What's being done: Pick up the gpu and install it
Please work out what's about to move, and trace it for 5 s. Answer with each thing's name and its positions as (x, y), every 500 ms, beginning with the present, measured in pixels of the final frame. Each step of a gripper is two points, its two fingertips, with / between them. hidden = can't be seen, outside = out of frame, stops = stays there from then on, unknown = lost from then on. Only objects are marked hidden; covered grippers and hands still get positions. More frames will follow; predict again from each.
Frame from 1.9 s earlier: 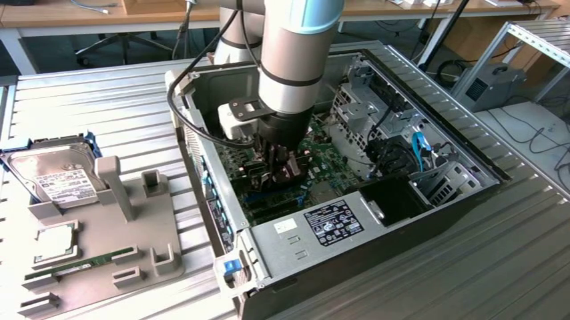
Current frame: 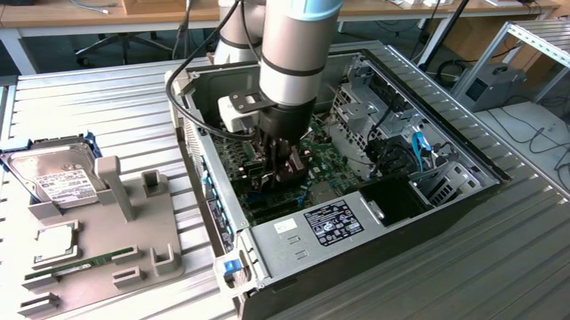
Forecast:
robot gripper: (274, 180)/(270, 170) (278, 177)/(274, 168) (281, 173)/(278, 167) (284, 170)/(282, 166) (285, 169)/(283, 165) (283, 168)/(281, 165) (278, 169)/(276, 166) (268, 173)/(266, 169) (264, 174)/(263, 171) (262, 175)/(260, 172) (260, 176)/(258, 173)

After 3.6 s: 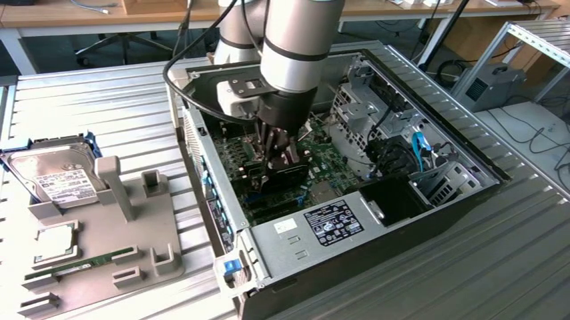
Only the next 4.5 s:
robot gripper: (266, 173)/(265, 170) (264, 174)/(262, 171) (262, 175)/(260, 172) (259, 176)/(257, 173) (258, 178)/(256, 175) (259, 178)/(257, 174) (262, 176)/(260, 172) (268, 172)/(266, 169) (272, 169)/(270, 165) (276, 166)/(274, 162)

